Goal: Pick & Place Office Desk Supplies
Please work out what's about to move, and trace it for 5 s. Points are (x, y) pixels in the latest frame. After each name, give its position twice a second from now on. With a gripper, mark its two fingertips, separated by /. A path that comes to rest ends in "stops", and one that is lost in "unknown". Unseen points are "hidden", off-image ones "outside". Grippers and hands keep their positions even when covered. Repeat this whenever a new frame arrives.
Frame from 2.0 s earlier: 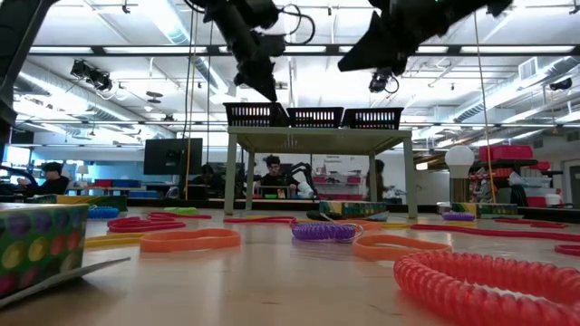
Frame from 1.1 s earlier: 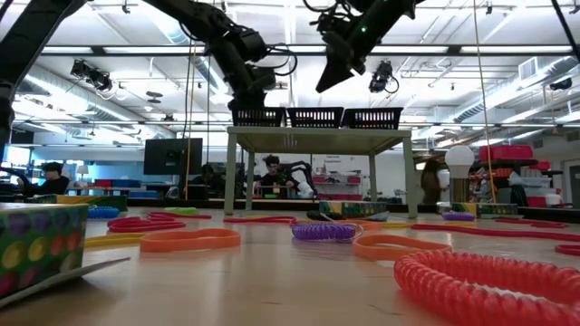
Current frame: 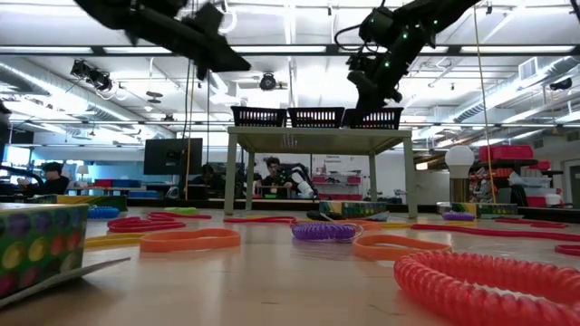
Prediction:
purple spiral hair tie: (323, 231) (323, 231) (323, 231) (323, 231) (323, 230) (327, 226) (330, 222) (341, 196) (356, 157) (371, 118) hidden
robot's left gripper: (248, 68)/(248, 68) (222, 70)/(222, 70) (217, 77)/(217, 76) (200, 83)/(200, 82) (192, 72)/(192, 71) (192, 76)/(192, 75) stops
robot's right gripper: (352, 121)/(352, 121) (342, 125)/(342, 125) (349, 92)/(349, 92) (368, 78)/(368, 78) (444, 141)/(446, 146) (351, 191)/(359, 196) (324, 235)/(330, 235) (330, 90)/(331, 91) (363, 82)/(364, 82) (368, 110)/(369, 110) (362, 121)/(368, 120)

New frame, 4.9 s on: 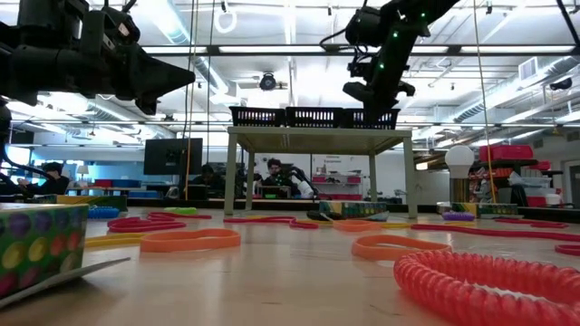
red rubber band: (146, 225) (146, 225) (146, 225) (146, 225) (146, 225) (153, 206) (188, 145) (256, 62) (256, 99) hidden hidden
robot's left gripper: (194, 77)/(194, 77) (193, 47)/(193, 47) (235, 18)/(234, 15) (159, 163)/(151, 157) (142, 222)/(118, 224) (151, 220)/(148, 221) (242, 61)/(242, 61) (265, 39)/(265, 39) (268, 88)/(268, 88) (258, 93)/(263, 90) (242, 80)/(247, 77)
robot's right gripper: (364, 125)/(368, 125) (370, 89)/(377, 89) (375, 78)/(376, 79) (383, 89)/(383, 90) (382, 87)/(383, 87) (379, 78)/(379, 78) stops

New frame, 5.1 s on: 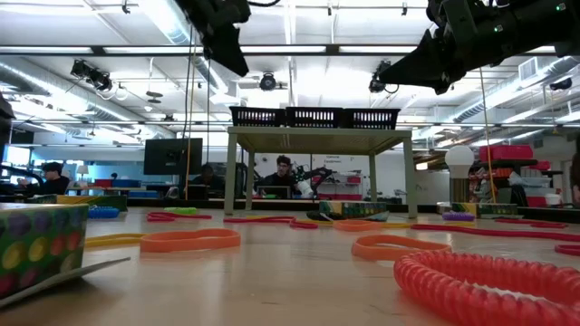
green spiral hair tie: (180, 211) (180, 211) (180, 211) (180, 211) (180, 211) (180, 211) (190, 204) (211, 189) (236, 172) (290, 144) (299, 143)
robot's left gripper: (243, 76)/(246, 73) (237, 75)/(237, 75) (229, 96)/(229, 95) (208, 159)/(210, 157) (179, 186)/(188, 186) (181, 213)/(190, 218) (190, 206)/(190, 206) (219, 171)/(219, 170) (241, 149)/(241, 148) (292, 124)/(293, 123) (295, 127)/(295, 125)
robot's right gripper: (379, 78)/(379, 78) (379, 77)/(379, 77) (378, 86)/(378, 86) (371, 108)/(371, 109) (371, 108)/(371, 109) (371, 108)/(371, 109) (371, 108)/(371, 109) (371, 108)/(371, 109) (371, 108)/(371, 109) (371, 107)/(371, 108) (354, 122)/(353, 126)

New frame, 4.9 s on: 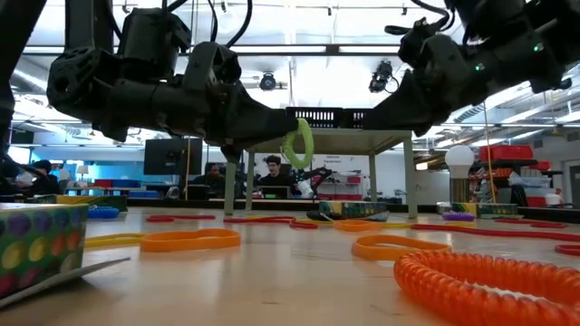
green spiral hair tie: (299, 143) (299, 143) (299, 143) (297, 143) (292, 143) (296, 144) (299, 146) (302, 146) (304, 146) (325, 113) (359, 59)
robot's left gripper: (295, 127)/(295, 125) (295, 127)/(295, 125) (295, 126)/(295, 125) (295, 126)/(295, 125) (295, 125)/(295, 124) (296, 125)/(296, 124) (295, 126)/(295, 125) (297, 118)/(297, 116) (292, 128)/(292, 121) (241, 107)/(240, 101) (219, 122)/(219, 121)
robot's right gripper: (359, 123)/(359, 125) (342, 116)/(341, 123) (339, 112)/(339, 122) (325, 125)/(327, 134) (298, 142)/(300, 149) (311, 161)/(314, 167) (310, 138)/(310, 147) (306, 131)/(306, 135) (308, 137)/(308, 137) (333, 111)/(334, 112) (366, 52)/(366, 52)

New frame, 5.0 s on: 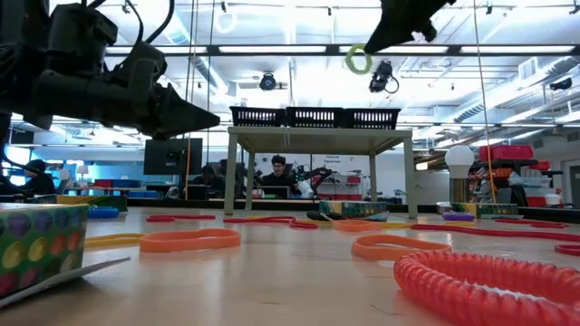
green spiral hair tie: (359, 59) (362, 115) hidden hidden hidden hidden hidden hidden hidden hidden hidden
Crayola crayon box: (353, 211) (353, 211) (353, 211) (353, 211) (353, 211) (352, 207) (348, 186) (343, 165) (332, 137) (319, 98) (309, 159)
robot's left gripper: (219, 122)/(219, 121) (219, 122)/(219, 121) (219, 122)/(219, 121) (219, 122)/(219, 121) (218, 124)/(218, 123) (218, 123)/(218, 122) (218, 124)/(218, 123) (218, 124)/(218, 123) (252, 125)/(254, 111) (271, 131)/(271, 107) (279, 114)/(276, 88)
robot's right gripper: (366, 52)/(366, 52) (363, 106)/(364, 106) (364, 112)/(373, 113) (389, 93)/(391, 94) (389, 168)/(392, 170) (368, 185)/(392, 197) (371, 207)/(378, 209) (377, 175)/(377, 175) (352, 110)/(352, 110) (329, 65)/(329, 65) (327, 61)/(327, 61)

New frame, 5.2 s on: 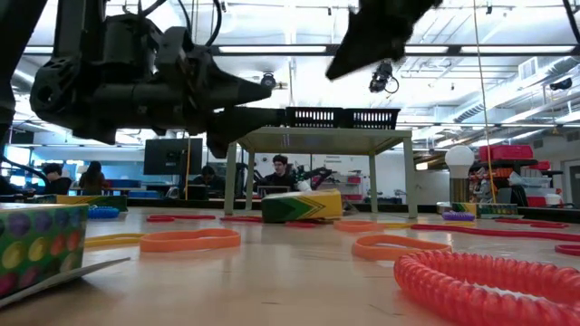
Crayola crayon box: (302, 206) (298, 206) (295, 205) (299, 201) (337, 180) (374, 160) (416, 187) (416, 187) (416, 187) (413, 167) (376, 100)
robot's left gripper: (274, 116)/(270, 94) (270, 114)/(267, 103) (270, 118)/(267, 107) (270, 118)/(267, 107) (242, 112)/(239, 102) stops
robot's right gripper: (329, 80)/(329, 81) (348, 162)/(373, 182) (308, 185)/(337, 212) (311, 192)/(320, 201) (317, 149)/(322, 154) (368, 126)/(368, 126) (382, 160)/(381, 159) (392, 110)/(391, 112) (427, 143)/(420, 146) (426, 176)/(418, 177) (384, 62)/(382, 69)

